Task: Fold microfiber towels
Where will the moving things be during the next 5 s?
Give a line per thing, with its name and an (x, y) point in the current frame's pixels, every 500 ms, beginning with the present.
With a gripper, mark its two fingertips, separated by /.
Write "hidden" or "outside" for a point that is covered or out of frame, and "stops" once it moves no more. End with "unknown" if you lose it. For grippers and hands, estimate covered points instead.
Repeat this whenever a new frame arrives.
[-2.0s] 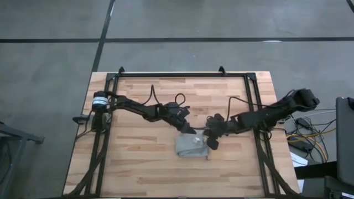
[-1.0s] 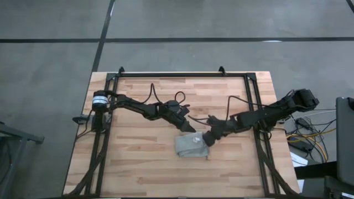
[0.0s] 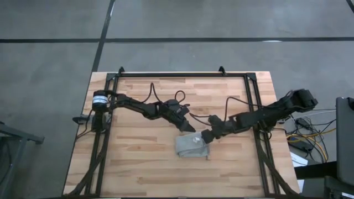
robot's right gripper: (202, 137)/(206, 136) (199, 139)/(202, 138) (199, 139)/(201, 138) (198, 138)/(198, 138) (199, 138)/(200, 138) (199, 140)/(201, 138) (199, 140)/(202, 137) (201, 136)/(204, 133) (202, 133)/(205, 130) stops

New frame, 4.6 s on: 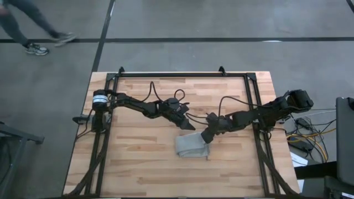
robot's right gripper: (203, 133)/(207, 130) (202, 134)/(205, 131) (202, 134)/(206, 132) (201, 135)/(204, 132) (202, 136)/(205, 134) (201, 136)/(204, 134) (200, 138)/(203, 136) (202, 137)/(202, 137) (200, 139)/(200, 139) (201, 142)/(201, 142) (204, 144)/(204, 144)

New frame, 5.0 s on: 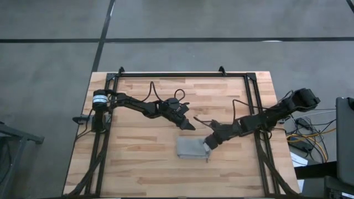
robot's left gripper: (193, 127)/(195, 129) (193, 126)/(195, 128) (193, 126)/(195, 128) (192, 129)/(194, 131) (188, 135)/(190, 136) (176, 131)/(179, 134) (177, 136)/(180, 139) (175, 138)/(177, 143) (174, 136)/(177, 141) (175, 130)/(178, 134) (168, 129)/(172, 133)
robot's right gripper: (204, 144)/(204, 144) (204, 146)/(205, 146) (206, 147)/(207, 146) (213, 142)/(214, 141) (211, 137)/(212, 136) (211, 139)/(212, 138) (209, 138)/(209, 137) (196, 144)/(196, 143) (198, 150)/(199, 148) (199, 153)/(199, 151) (199, 149)/(199, 148)

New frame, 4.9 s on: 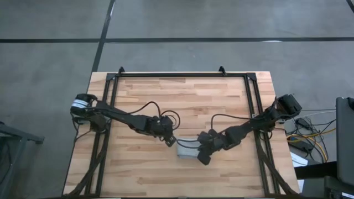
gray microfiber towel: (193, 149) (193, 149) (193, 149) (193, 149) (191, 150) (185, 152) (179, 155) (177, 156) stops
robot's left gripper: (169, 130)/(173, 134) (164, 129)/(168, 133) (163, 129)/(167, 134) (163, 130)/(167, 134) (163, 130)/(167, 134) (162, 129)/(166, 133) (162, 129)/(166, 133) (161, 129)/(165, 134) (161, 129)/(164, 134) (161, 129)/(165, 133) (163, 129)/(167, 132)
robot's right gripper: (198, 150)/(199, 148) (197, 149)/(198, 148) (199, 152)/(200, 151) (199, 152)/(200, 151) (198, 152)/(198, 151) (195, 151)/(195, 150) (189, 154)/(189, 153) (179, 155)/(180, 154) (181, 152)/(181, 151) (182, 147)/(183, 146) (193, 139)/(193, 138)

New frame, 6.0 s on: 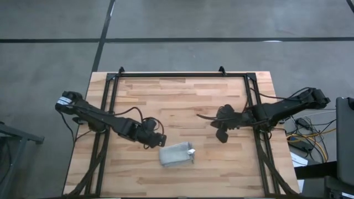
gray microfiber towel: (176, 155) (176, 155) (176, 155) (176, 155) (176, 155) (176, 155) (176, 155) (177, 155) (178, 154) (177, 152) (169, 152)
robot's left gripper: (157, 137)/(162, 138) (154, 146)/(160, 146) (155, 155)/(161, 154) (156, 156)/(162, 155) (160, 159)/(165, 158) (161, 160)/(167, 158) (163, 160)/(165, 159) (165, 160)/(165, 160) (168, 158)/(168, 158) (175, 151)/(176, 150) (171, 153)/(172, 153)
robot's right gripper: (210, 125)/(210, 124) (218, 125)/(218, 124) stops

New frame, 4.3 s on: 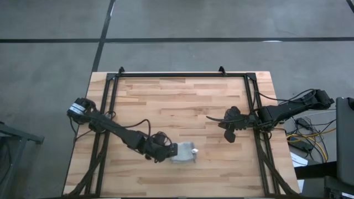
gray microfiber towel: (180, 153) (172, 152) (165, 152) (158, 152) (159, 153) (164, 153) (170, 151) (177, 149) (181, 148) stops
robot's left gripper: (173, 154)/(173, 154) (176, 150)/(176, 150) (162, 155)/(162, 155) (148, 151)/(148, 151) (150, 155)/(151, 155) (155, 156)/(155, 156) (165, 151)/(166, 151) (168, 155)/(169, 155) (174, 150)/(174, 150) stops
robot's right gripper: (218, 126)/(219, 125) (218, 126)/(219, 125) (218, 125)/(219, 124) (218, 125)/(219, 124) (218, 125)/(218, 124) (217, 125)/(217, 124) (217, 125)/(217, 124) (215, 126)/(216, 125) (214, 132)/(214, 131) (204, 138)/(204, 137) (193, 147)/(193, 146)

